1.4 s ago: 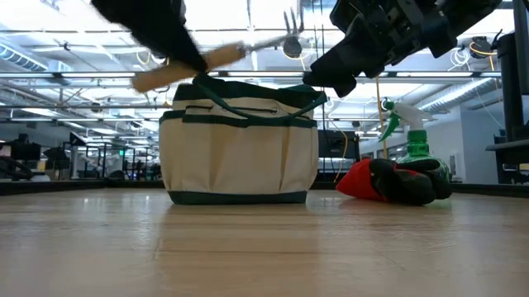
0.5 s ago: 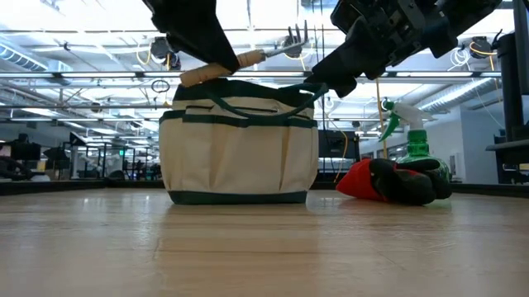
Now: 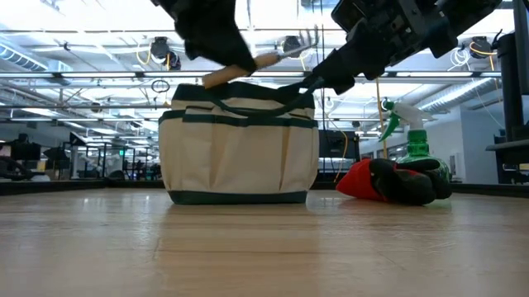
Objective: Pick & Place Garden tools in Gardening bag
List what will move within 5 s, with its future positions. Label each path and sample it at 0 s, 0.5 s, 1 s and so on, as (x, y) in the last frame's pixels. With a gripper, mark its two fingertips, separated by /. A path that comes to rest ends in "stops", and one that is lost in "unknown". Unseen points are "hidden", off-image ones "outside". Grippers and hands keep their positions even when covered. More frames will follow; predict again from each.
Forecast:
wooden-handled hand rake: (259, 61) (256, 74) (254, 86) (252, 94) hidden hidden hidden hidden hidden hidden hidden
robot's left gripper: (251, 71)/(253, 68) (263, 70)/(266, 66) (255, 84)/(258, 82) (237, 102)/(239, 101) (226, 128)/(227, 127) (226, 149)/(227, 147) (225, 155)/(225, 153) (224, 160)/(224, 158) (225, 167)/(225, 166) (228, 166)/(229, 166) (236, 145)/(238, 142)
robot's right gripper: (313, 72)/(305, 82) (313, 72)/(305, 81) (313, 72)/(305, 81) (313, 72)/(305, 81) (313, 72)/(305, 81) (314, 75)/(306, 84) (321, 84)/(313, 92) (323, 84)/(314, 93) (324, 86)/(315, 93) (323, 86)/(315, 94) (317, 90)/(312, 98)

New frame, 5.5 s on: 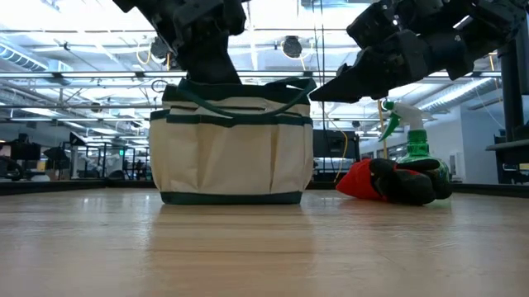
robot's left gripper: (241, 103)/(243, 96) (242, 98)/(243, 91) (245, 81)/(248, 75) (246, 75)/(249, 69) stops
robot's right gripper: (316, 91)/(310, 96) (312, 97)/(311, 103) (318, 97)/(319, 102) (343, 80)/(344, 87) (365, 98)/(366, 105) (380, 119)/(382, 125) (387, 127)/(389, 133) (393, 135)/(397, 140) (403, 144)/(408, 149) stops

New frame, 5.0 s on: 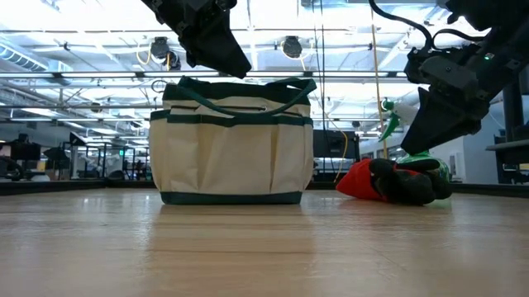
green spray bottle: (417, 154) (417, 154) (417, 154) (417, 154) (417, 154) (417, 154) (417, 154) (418, 154) (419, 154) (420, 154) (408, 150)
robot's right gripper: (403, 145)/(409, 150) (403, 151)/(410, 155) (414, 158)/(421, 161) (413, 158)/(422, 160) (407, 153)/(416, 155) (388, 135)/(400, 139) (380, 121)/(393, 127) (376, 129)/(389, 135) (376, 132)/(390, 138) (377, 132)/(391, 138) (376, 132)/(386, 136)

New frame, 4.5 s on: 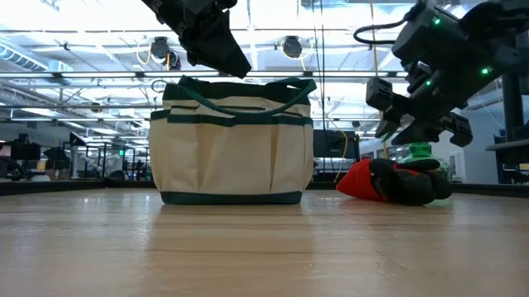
green spray bottle: (420, 154) (408, 150) (396, 145) (381, 136) (354, 107) (329, 78) (310, 49) (288, 48) (264, 54) (243, 62) (224, 75)
robot's left gripper: (245, 75)/(248, 69) (245, 75)/(248, 69) (245, 75)/(248, 69) (245, 73)/(248, 68) (239, 60)/(241, 53) (228, 54)/(230, 46) (224, 59)/(226, 52) (222, 60)/(223, 54) (207, 62)/(208, 57) (197, 44)/(199, 36) (196, 46)/(197, 38)
robot's right gripper: (377, 132)/(391, 138) (376, 132)/(386, 136) (370, 130)/(374, 131) (340, 118)/(343, 120) (321, 88)/(323, 91) (309, 51)/(310, 54) (293, 13)/(293, 18) outside outside (232, 17)/(232, 23) (190, 36)/(191, 42)

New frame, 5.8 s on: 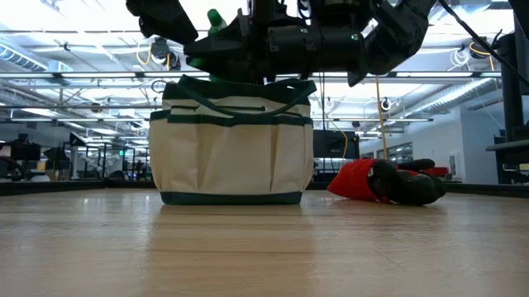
green spray bottle: (217, 89) (203, 93) (203, 89) (203, 90) (203, 90) (203, 89) (203, 89) (203, 89) (203, 89) (209, 86) (215, 83)
robot's left gripper: (196, 46)/(197, 38) (196, 46)/(197, 38) (172, 72)/(172, 67) (174, 79)/(175, 74) (178, 66)/(177, 59) (179, 57)/(170, 56) (199, 31)/(187, 37) (207, 25)/(191, 39) (212, 46)/(193, 61) (203, 45)/(197, 50) (202, 48)/(196, 53)
robot's right gripper: (190, 52)/(191, 59) (190, 65)/(195, 82) (195, 49)/(197, 67) (208, 64)/(210, 80) (214, 57)/(217, 73) (225, 60)/(226, 75) (224, 47)/(223, 62) (222, 43)/(221, 58) (222, 43)/(222, 58) (223, 45)/(222, 60) (249, 25)/(249, 40)

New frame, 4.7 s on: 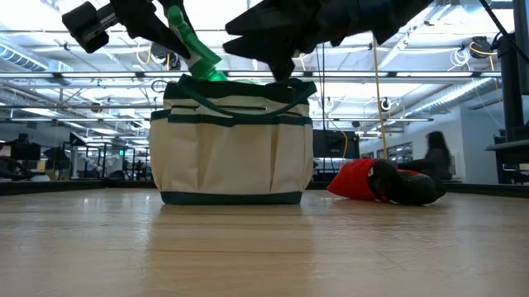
green spray bottle: (212, 85) (217, 83) (252, 110) (249, 117) (247, 122) (245, 125) (245, 122) (240, 124) (240, 123) (236, 124) (233, 126)
beige and green gardening bag: (232, 143) (232, 143) (252, 145) (257, 147) stops
robot's left gripper: (200, 48)/(194, 53) (211, 53)/(205, 57) (243, 83)/(238, 88) (243, 91)/(237, 97) (236, 101)/(230, 107) (237, 99)/(227, 109) (233, 84)/(224, 96) (219, 92)/(208, 103) (219, 61)/(210, 75) (225, 9)/(220, 22) (245, 72)/(240, 72)
robot's right gripper: (228, 35)/(227, 51) (253, 34)/(255, 46) (263, 55)/(264, 65) (269, 70)/(270, 78) (288, 99)/(287, 101) (289, 104)/(287, 103) (291, 101)/(290, 101) (290, 100)/(290, 100) (291, 101)/(291, 101) (293, 110)/(293, 110) (285, 100)/(285, 100)

